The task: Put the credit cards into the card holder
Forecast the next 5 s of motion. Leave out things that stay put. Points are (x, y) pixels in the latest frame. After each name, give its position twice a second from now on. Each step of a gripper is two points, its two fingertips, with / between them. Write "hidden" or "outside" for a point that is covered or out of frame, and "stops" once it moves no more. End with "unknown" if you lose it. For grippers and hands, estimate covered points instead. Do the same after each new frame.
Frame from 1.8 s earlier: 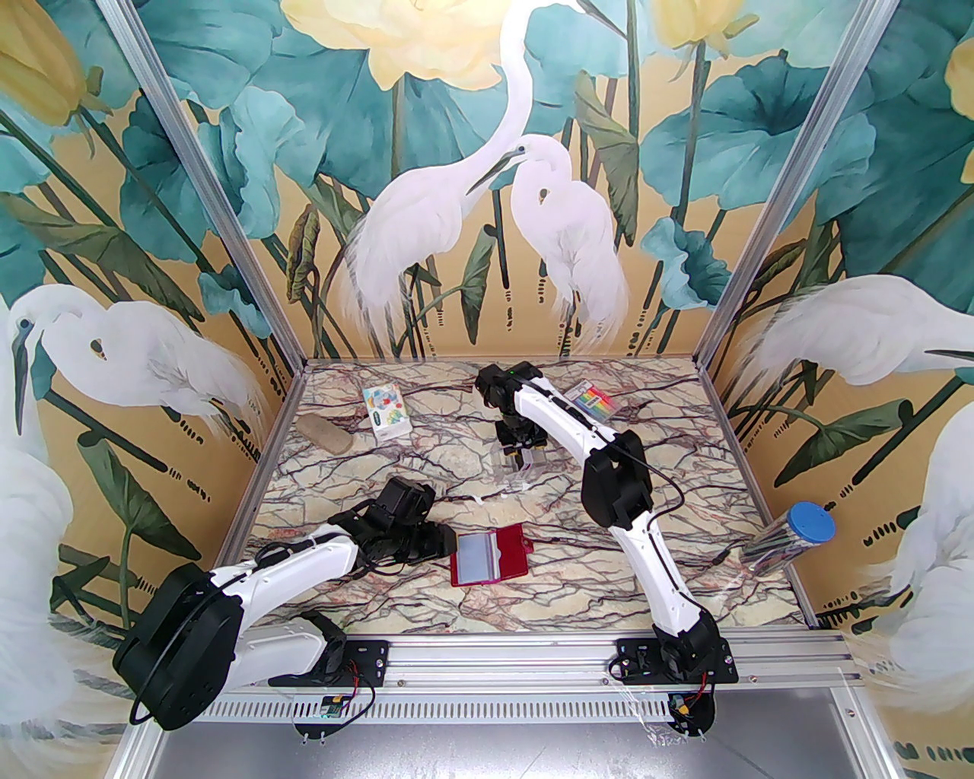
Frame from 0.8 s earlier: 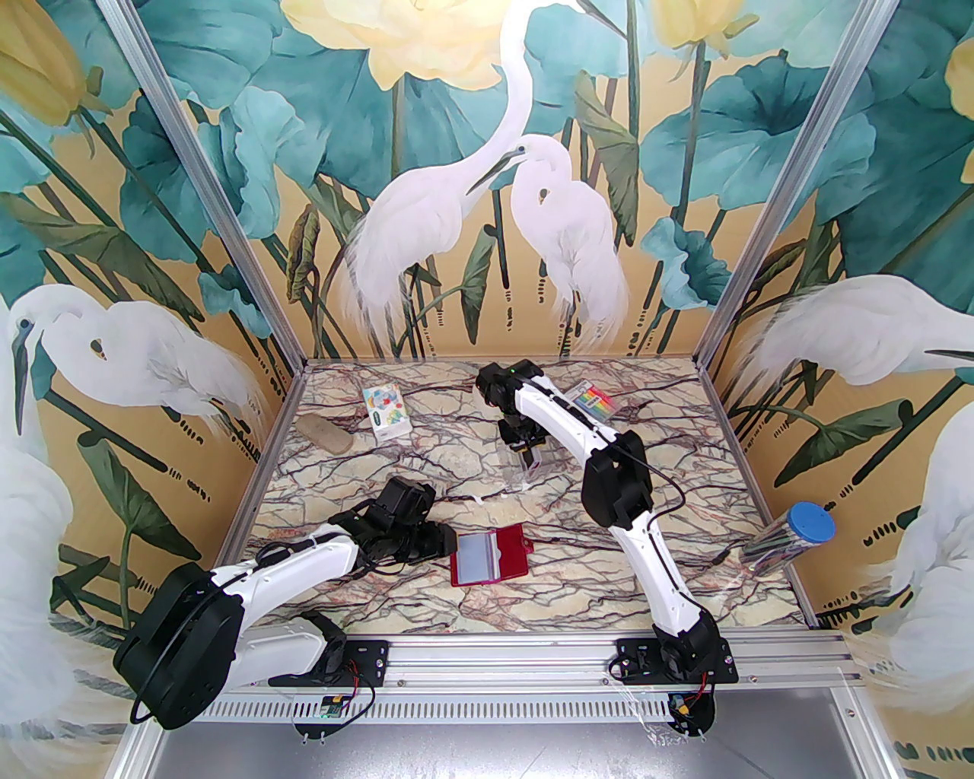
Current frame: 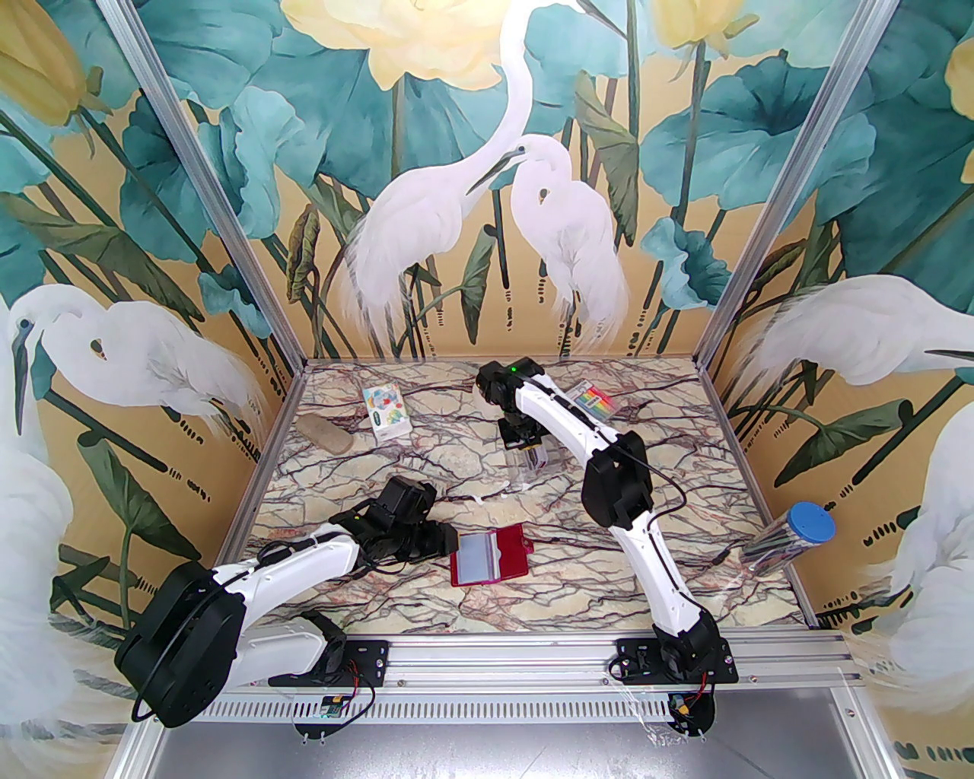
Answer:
black credit card: (533, 456) (528, 451) (521, 448) (503, 458) (491, 476) (477, 492) (475, 493) (477, 499) (481, 504) (482, 505) (491, 512)
left gripper: (458, 540)/(455, 546) (460, 531)/(456, 535) (461, 521)/(459, 521) (462, 511)/(471, 499) (458, 515)/(473, 499) (461, 507)/(472, 496) (463, 500)/(467, 495) (465, 505)/(468, 499) (469, 508)/(471, 503) (470, 509)/(475, 500) (461, 514)/(475, 498)
right gripper: (528, 449)/(534, 447) (526, 444)/(532, 443) (522, 443)/(527, 443) (513, 461)/(516, 459) (504, 476)/(507, 473) (489, 488)/(492, 484) (487, 490)/(490, 485) (489, 501)/(492, 494) (490, 505)/(493, 498) (490, 505)/(493, 499) (496, 511)/(499, 508)

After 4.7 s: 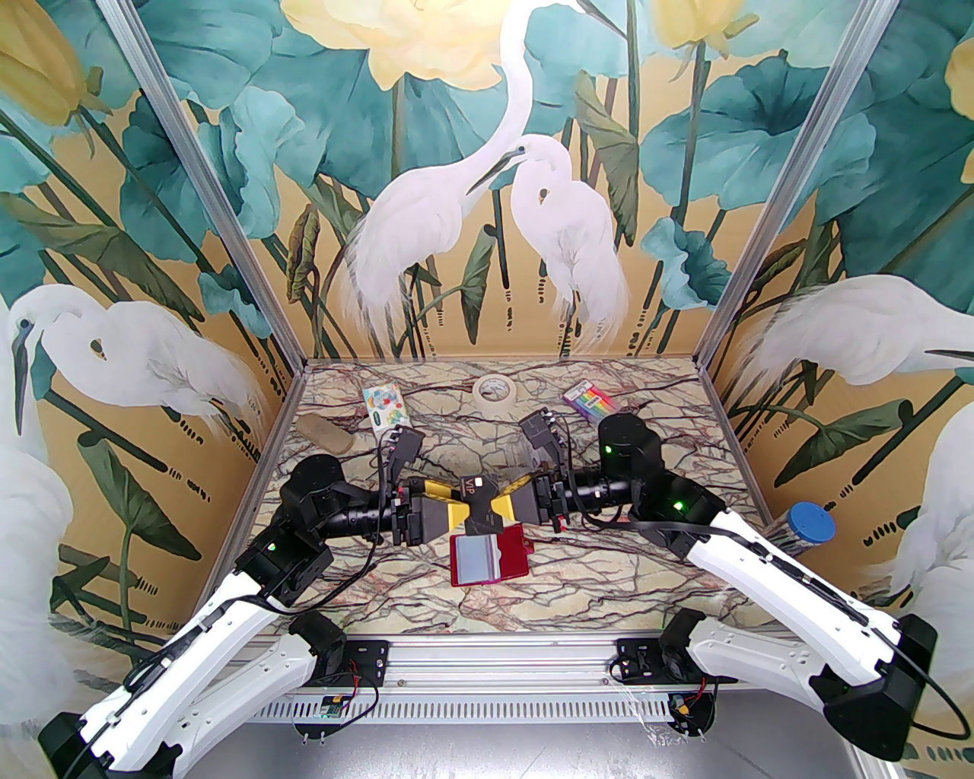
black credit card: (482, 505) (496, 517) (497, 528) (498, 539) (499, 549) stops
left gripper: (470, 510)/(478, 498) (455, 517)/(473, 499) (455, 528)/(467, 514) (455, 539)/(461, 529) (455, 549)/(455, 545) stops
right gripper: (490, 505)/(493, 499) (499, 514)/(502, 514) (500, 523)/(503, 525) (500, 532)/(504, 537) (501, 540)/(505, 548) stops

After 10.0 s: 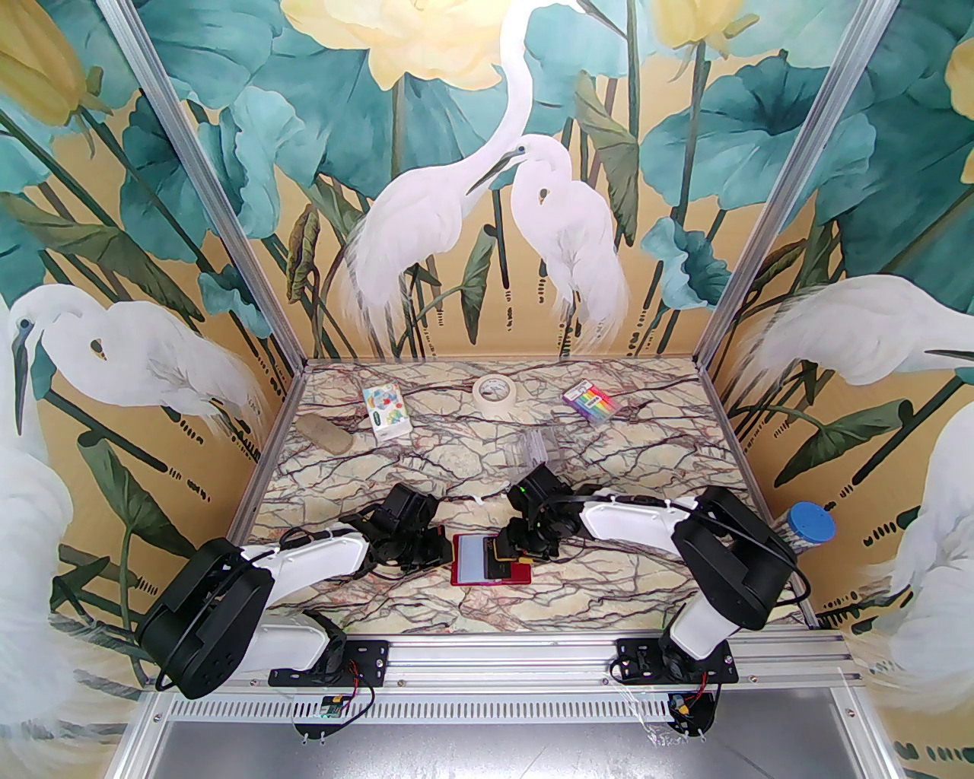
right gripper: (495, 549)/(514, 558) (492, 551)/(511, 558) (489, 550)/(509, 558) (486, 549)/(506, 557) (487, 545)/(507, 551) (488, 550)/(506, 555) (481, 554)/(499, 557) (477, 555)/(494, 557) (476, 555)/(493, 557) stops

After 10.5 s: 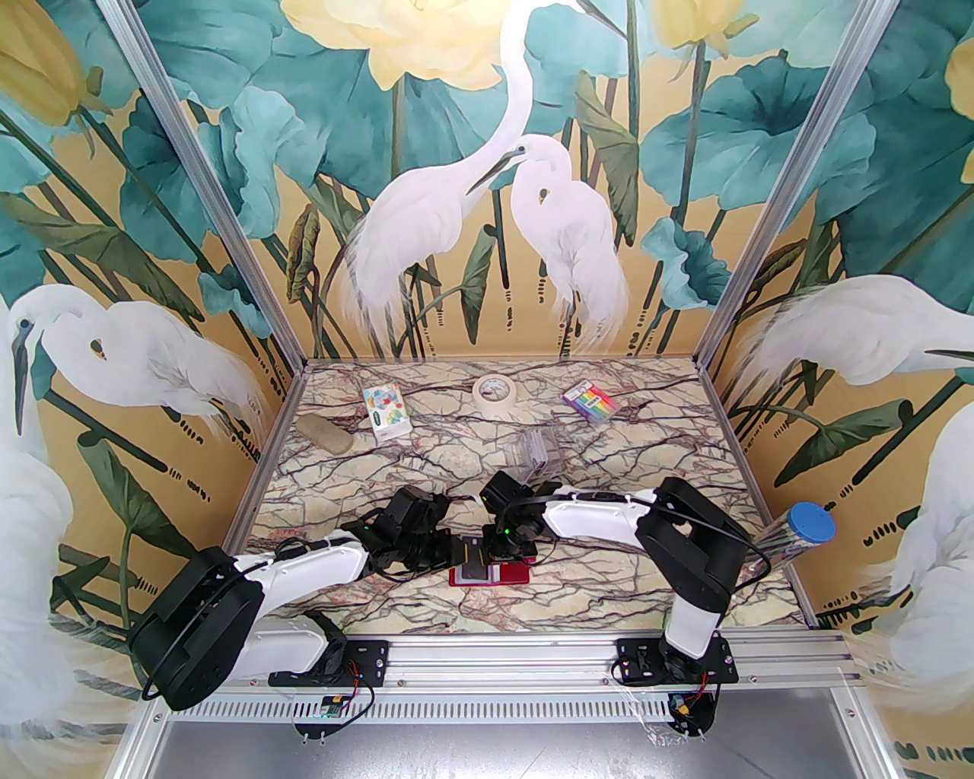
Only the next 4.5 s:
black credit card: (473, 557) (483, 556) (494, 555) (504, 554) stops
left gripper: (466, 552)/(464, 554) (479, 549)/(477, 552) (493, 546)/(490, 550) (507, 543)/(502, 548) (493, 546)/(489, 551) (480, 549)/(477, 554) (469, 555)/(466, 558) stops
right gripper: (482, 555)/(495, 557) (492, 548)/(504, 550) (502, 540)/(514, 544) (511, 533)/(524, 537) (513, 506)/(525, 510) (515, 480)/(526, 483) (517, 443)/(530, 446) (527, 441)/(540, 444) (521, 446)/(536, 447) (514, 450)/(532, 451)

